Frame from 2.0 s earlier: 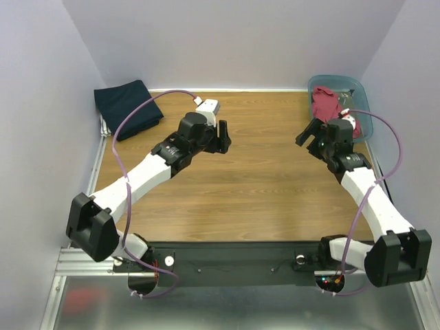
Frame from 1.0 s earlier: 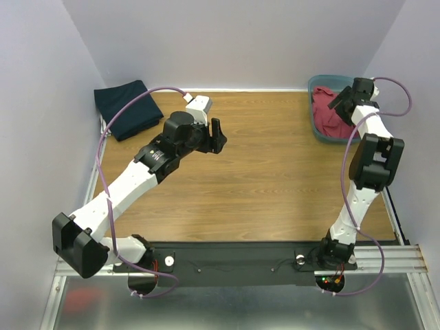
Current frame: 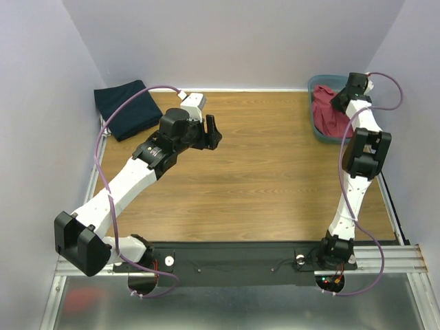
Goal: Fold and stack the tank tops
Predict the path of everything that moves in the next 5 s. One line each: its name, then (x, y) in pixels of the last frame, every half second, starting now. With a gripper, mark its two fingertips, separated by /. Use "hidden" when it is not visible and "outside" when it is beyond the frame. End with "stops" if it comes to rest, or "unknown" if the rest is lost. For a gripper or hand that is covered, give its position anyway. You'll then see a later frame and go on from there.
red tank top: (332, 113) (340, 83) (300, 113) (246, 185) (248, 188) (248, 188) (248, 188) (248, 188) (248, 188) (250, 188) (233, 155)
robot's left gripper: (204, 133)/(220, 136) (200, 131)/(217, 133) (184, 123)/(201, 121) (194, 163)/(208, 157) (207, 179)/(219, 174) (213, 184)/(220, 181) (206, 176)/(212, 173) (208, 178)/(215, 174) (218, 176)/(227, 173) (225, 172)/(225, 172) (197, 130)/(197, 130)
robot's right gripper: (335, 104)/(335, 104) (361, 49)/(361, 49) (281, 68)/(281, 68) (261, 193)/(269, 193) (258, 185)/(267, 185) (227, 170)/(234, 168) (222, 173)/(231, 170) (228, 170)/(229, 169) (249, 158)/(250, 158) (267, 163)/(268, 163) (288, 139)/(289, 139)

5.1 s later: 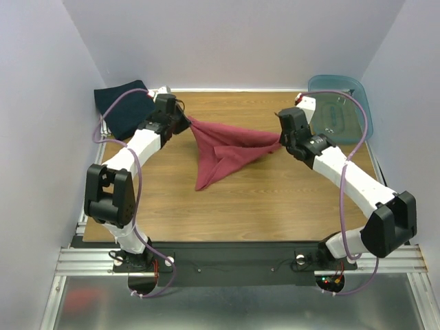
red tank top: (229, 148) (230, 134) (230, 137) (227, 143) (224, 148) (223, 148) (223, 148) (223, 148) (223, 149) (223, 149) (225, 142)
robot's left gripper: (190, 123)/(190, 123) (170, 102)/(170, 102) (162, 102)/(162, 102) (183, 114)/(184, 114) (162, 116)/(172, 109) (160, 175)/(169, 167) (166, 172)/(174, 166) (174, 171)/(175, 171) (172, 168)/(172, 168) (172, 172)/(172, 172) (166, 135)/(166, 135)
robot's right gripper: (289, 134)/(290, 134) (296, 120)/(297, 120) (308, 107)/(310, 107) (274, 120)/(279, 120) (275, 120)/(291, 125) (279, 179)/(287, 182) (276, 176)/(284, 179) (274, 178)/(281, 181) (265, 177)/(274, 180) (261, 179)/(262, 179) (281, 139)/(281, 139)

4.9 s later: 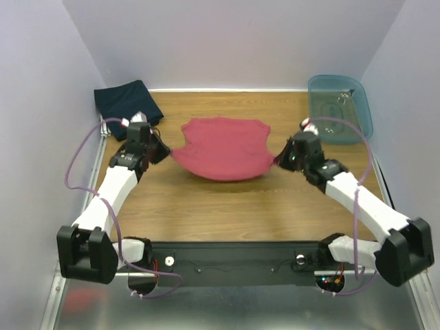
red tank top: (224, 148) (226, 130) (225, 137) (232, 44) (229, 127) (235, 156) (237, 163) stops
robot's left gripper: (170, 151)/(170, 151) (140, 85)/(140, 85) (166, 62)/(166, 62) (170, 19)/(170, 19) (183, 144)/(183, 144) (188, 190)/(188, 190) (186, 203)/(193, 197) (181, 174)/(191, 168) (188, 148)/(196, 144) (191, 140)/(191, 140) (190, 140)/(190, 140)
robot's right gripper: (276, 158)/(276, 158) (303, 84)/(303, 84) (280, 59)/(280, 59) (291, 22)/(291, 22) (282, 140)/(282, 140) (286, 194)/(286, 194) (288, 196)/(296, 202) (279, 185)/(288, 190) (214, 184)/(224, 183) (181, 200)/(190, 196) (177, 201)/(186, 196)

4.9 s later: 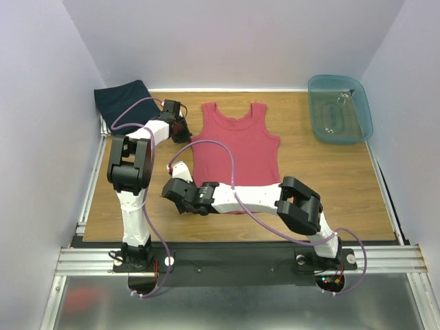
red tank top: (237, 163) (237, 163) (237, 163) (234, 168) (230, 174) (232, 174) (236, 174) stops
robot's left gripper: (190, 140)/(190, 140) (191, 140)/(191, 140) (191, 139)/(191, 139) (192, 139)/(192, 139) (188, 140)/(188, 140) (190, 140)/(190, 140) (213, 145)/(213, 145) (218, 146)/(219, 145) (214, 136)/(222, 133) (210, 158)/(211, 158) (246, 183)/(253, 182)
robot's right gripper: (181, 203)/(190, 198) (178, 204)/(187, 199) (182, 205)/(188, 201) (194, 207)/(194, 207) (183, 213)/(183, 213) (189, 215)/(189, 215) (217, 217)/(217, 217) (226, 221)/(227, 221) (228, 210)/(239, 209) (238, 152)/(246, 152) (275, 150)/(282, 153)

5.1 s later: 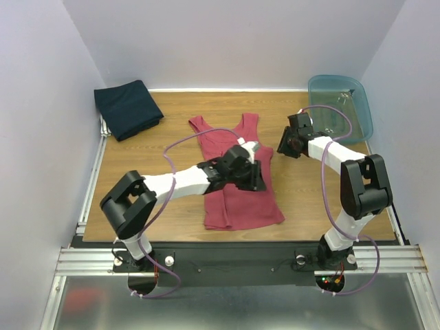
red tank top: (238, 176) (238, 175) (238, 175) (238, 175) (238, 175) (239, 175) (243, 177) (247, 180) (245, 179) (242, 178) (241, 178)
robot's left gripper: (258, 187)/(266, 188) (269, 205)/(280, 209) (275, 211)/(286, 216) (275, 211)/(287, 215) (283, 212)/(285, 213) (279, 219)/(279, 219) (276, 233)/(276, 233) (272, 230)/(272, 230) (261, 226)/(261, 226) (248, 226)/(248, 226) (241, 228)/(244, 228)
robot's right gripper: (277, 151)/(284, 153) (271, 153)/(275, 154) (273, 151)/(273, 151) (272, 151)/(272, 151) (271, 150)/(271, 150) (274, 150)/(274, 150) (287, 163)/(287, 163) (287, 155)/(287, 155) (271, 144)/(271, 144) (253, 147)/(253, 147) (246, 149)/(248, 150)

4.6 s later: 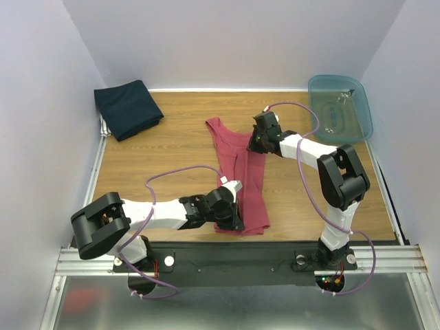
robot's left gripper: (244, 228)/(244, 228) (237, 225)/(246, 226) (217, 204)/(221, 203) (208, 219)/(218, 216) (213, 225)/(219, 223) (217, 230)/(221, 229) (219, 231)/(219, 231) stops
robot's right gripper: (249, 147)/(249, 147) (244, 147)/(252, 150) (229, 146)/(237, 148) (236, 158)/(244, 159) (259, 179)/(267, 180) (262, 214)/(271, 214) (257, 228)/(267, 228) (266, 230)/(266, 230) (270, 228)/(270, 228) (266, 225)/(277, 226) (265, 222)/(276, 224)

